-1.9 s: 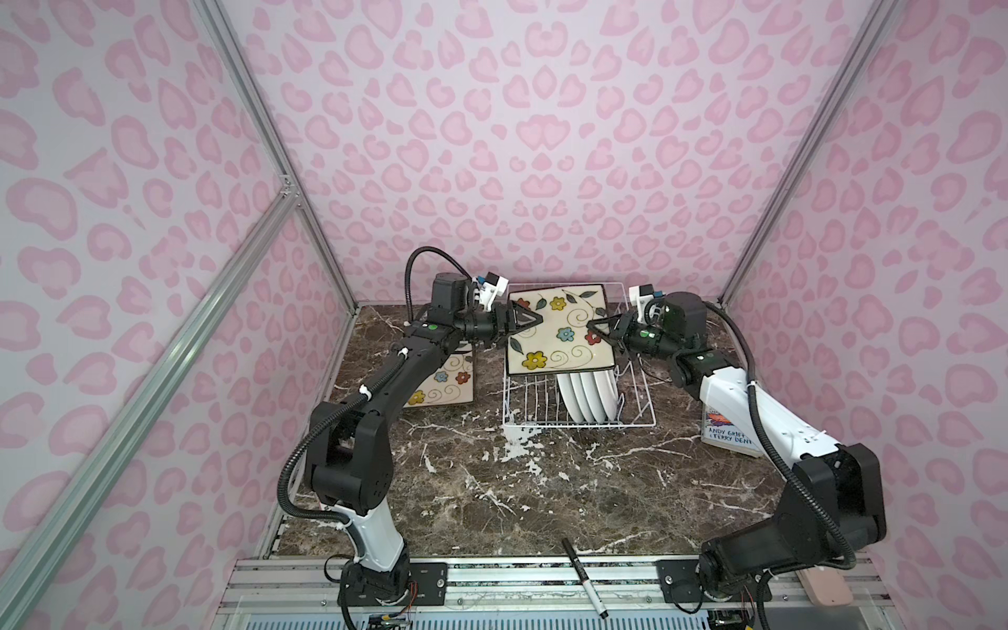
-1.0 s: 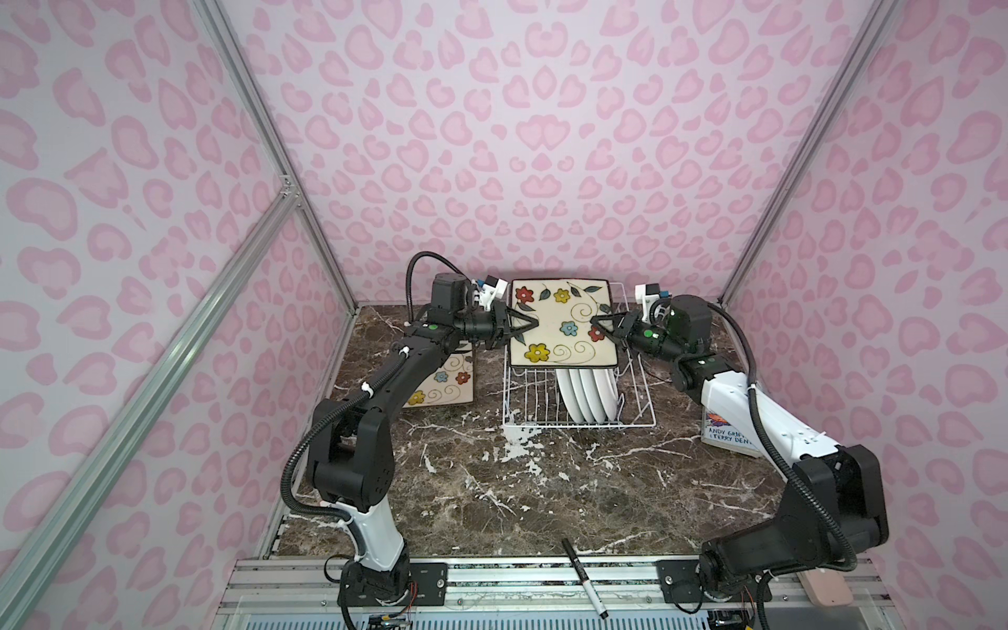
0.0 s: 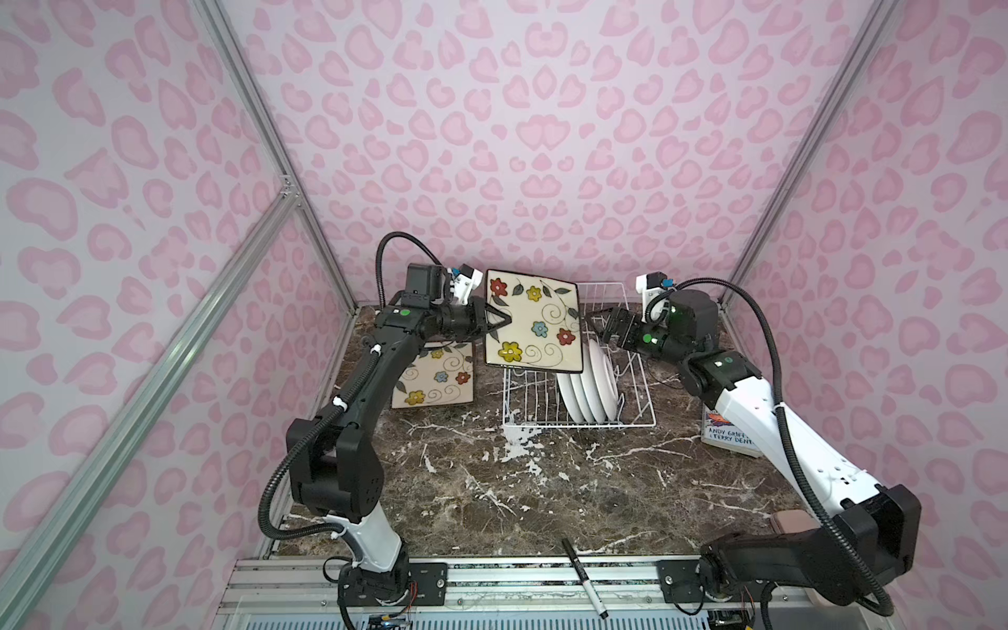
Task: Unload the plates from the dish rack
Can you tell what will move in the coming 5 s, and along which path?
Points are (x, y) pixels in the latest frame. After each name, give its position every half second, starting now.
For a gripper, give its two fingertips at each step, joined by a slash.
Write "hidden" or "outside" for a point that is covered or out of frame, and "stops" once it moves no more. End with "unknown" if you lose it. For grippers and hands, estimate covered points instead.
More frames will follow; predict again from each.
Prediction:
square floral plate: (532, 321) (490, 321) (453, 326) (431, 335) (427, 346) (430, 355) (432, 363) stops
robot's left gripper: (508, 321)/(511, 319) (465, 321)/(469, 320) (421, 325)/(426, 322) (408, 339)/(412, 337) (405, 345)/(408, 343) (411, 356)/(414, 354) (412, 365)/(414, 362) (409, 368)/(412, 364) (403, 374)/(409, 367) (393, 376)/(407, 364) (378, 377)/(398, 363)
robot's right gripper: (587, 316)/(614, 325) (566, 335)/(600, 330) (542, 348)/(578, 334) (529, 353)/(564, 337) (527, 358)/(561, 341) (523, 360)/(557, 341) (511, 376)/(543, 350) (516, 375)/(549, 347) stops

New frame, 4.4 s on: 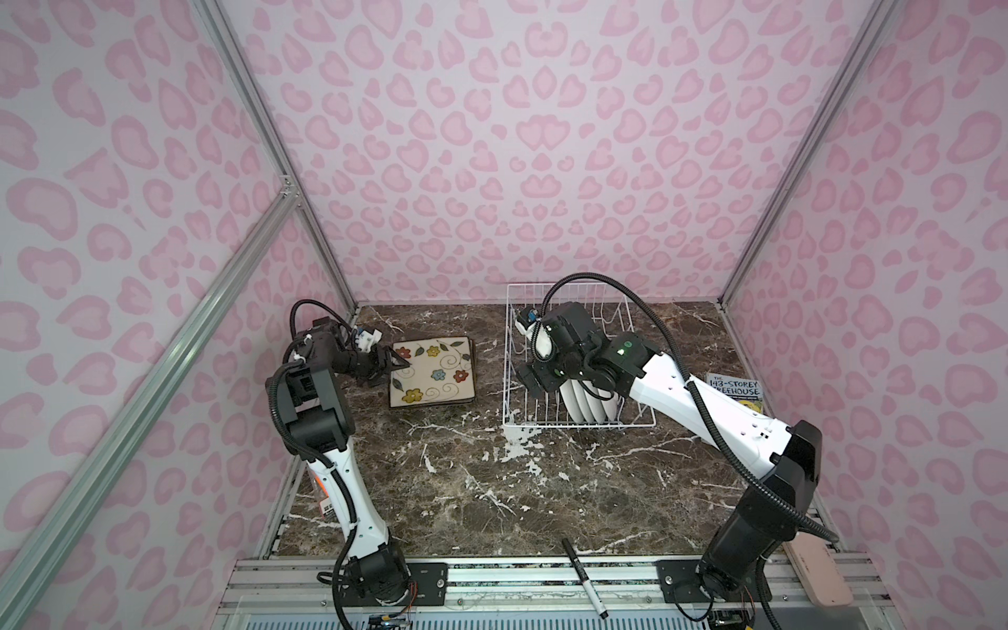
robot's left gripper: (396, 376)/(408, 365) (382, 379)/(400, 366) (359, 352)/(384, 337) (362, 321)/(391, 307) (407, 321)/(436, 311) (445, 328)/(473, 319) (494, 343)/(519, 335) (533, 367)/(550, 363) (550, 374)/(561, 371) (564, 368)/(567, 367) (572, 360)/(574, 359)
robot's right gripper: (519, 376)/(552, 349) (518, 378)/(551, 350) (528, 372)/(563, 345) (558, 362)/(598, 342) (588, 370)/(630, 357) (610, 374)/(652, 367) (611, 380)/(652, 375) stops

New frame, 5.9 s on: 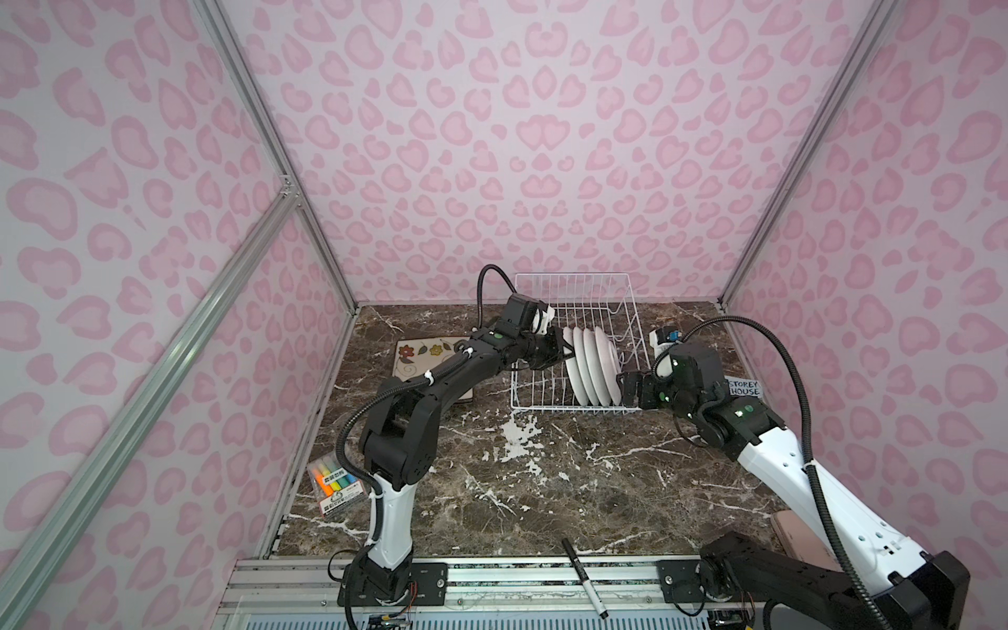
round plate with orange sunburst: (575, 365) (571, 361) (568, 356) (562, 348) (554, 337) (545, 319) (534, 309) (526, 309) (527, 319) (542, 335) (549, 342)
robot's left gripper: (574, 353)/(576, 352) (573, 348)/(574, 347) (568, 343)/(569, 342) (561, 335)/(562, 334) (550, 324)/(552, 323) (544, 312)/(546, 311) (526, 308)/(529, 308) (520, 337)/(522, 339) (523, 350)/(525, 353) (538, 364)/(538, 367) (545, 371)/(546, 374)
robot's right gripper: (618, 378)/(660, 375) (622, 376)/(664, 374) (623, 376)/(665, 374) (622, 376)/(664, 374) (622, 375)/(664, 374) (620, 367)/(661, 368) (621, 339)/(655, 348) (615, 319)/(642, 333) (605, 305)/(628, 319) (592, 308)/(616, 322) (578, 324)/(599, 334)

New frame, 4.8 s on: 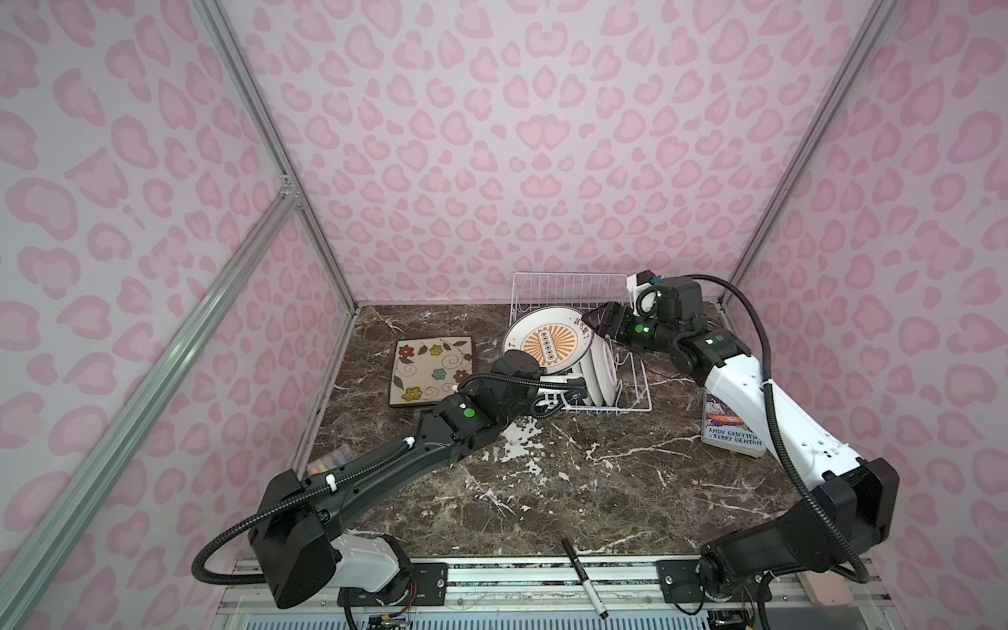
round plate with orange sunburst: (548, 340) (551, 345) (551, 343) (551, 343) (564, 337) (578, 334) (579, 334) (575, 335) stops
robot's left gripper: (543, 368)/(544, 371) (547, 373)/(547, 375) (548, 372)/(549, 375) (549, 364)/(550, 379) (547, 350)/(555, 381) (541, 338)/(560, 379) (508, 307)/(547, 337) (490, 305)/(520, 303) (518, 331)/(540, 319) (530, 343)/(543, 334) (537, 345)/(543, 341)
robot's right gripper: (583, 318)/(606, 330) (576, 332)/(593, 340) (580, 340)/(587, 343) (580, 338)/(582, 339) (593, 334)/(594, 335) (613, 328)/(615, 329) (613, 331)/(615, 332) (608, 329)/(610, 330) (602, 331)/(604, 332) stops

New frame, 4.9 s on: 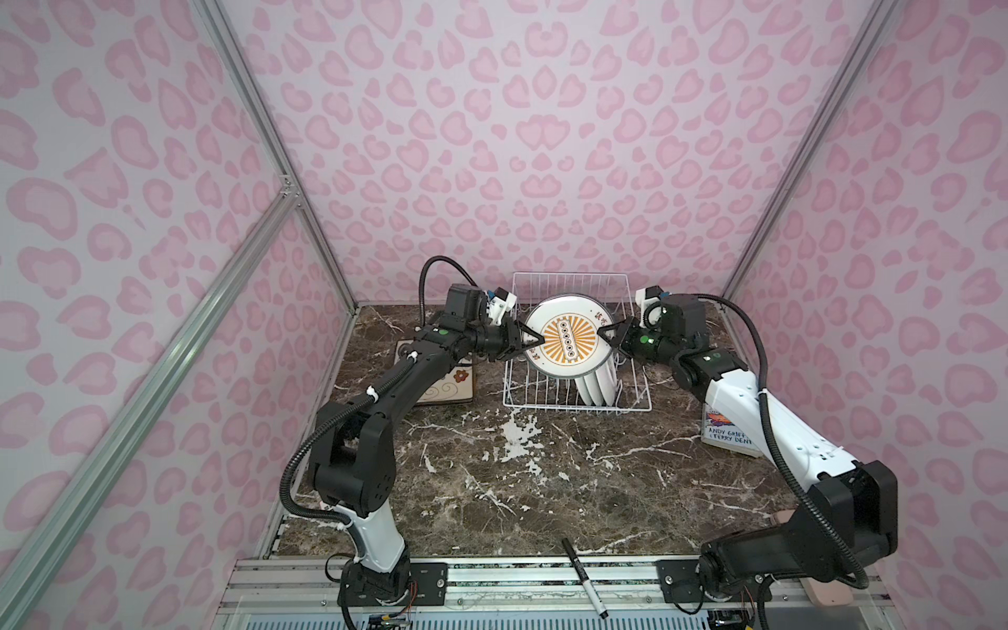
round plate with orange sunburst: (569, 335) (567, 335) (565, 335) (558, 335) (540, 363) (522, 408) (507, 454) (509, 458) stops
robot's left gripper: (536, 346)/(544, 340) (539, 344)/(540, 343) (537, 342)/(539, 341) (526, 338)/(528, 337) (507, 365)/(509, 364) (488, 412)/(491, 411) (475, 457)/(477, 456) (479, 463)/(481, 461) (488, 460)/(490, 458) (480, 469)/(490, 464) (475, 477)/(486, 472)
robot's right gripper: (599, 330)/(601, 332) (598, 333)/(600, 334) (596, 326)/(609, 337) (606, 322)/(635, 333) (610, 342)/(646, 339) (589, 383)/(624, 358) (579, 407)/(608, 372) (578, 425)/(603, 387) (583, 428)/(608, 390) stops

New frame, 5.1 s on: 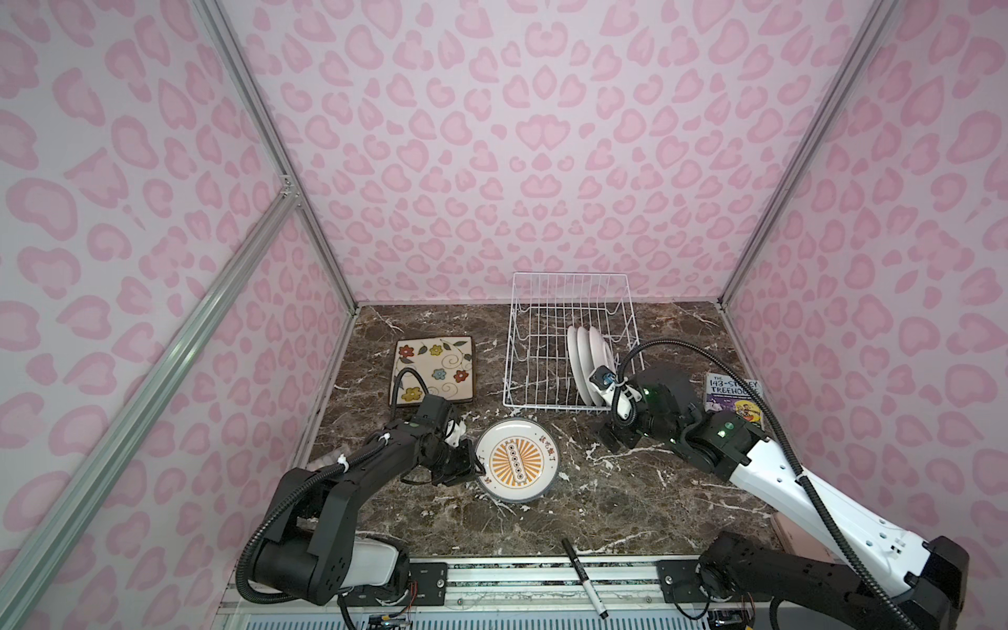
robot's left gripper: (474, 479)/(485, 474) (464, 470)/(490, 459) (461, 401)/(491, 392) (482, 356)/(512, 349) (523, 340)/(549, 335) (547, 354)/(565, 351) (558, 357)/(574, 354) (566, 358)/(579, 356) (575, 361)/(584, 359) stops
robot's right gripper: (587, 424)/(614, 388) (589, 422)/(618, 387) (601, 404)/(636, 375) (609, 389)/(649, 367) (613, 381)/(655, 366) (620, 381)/(663, 370) stops

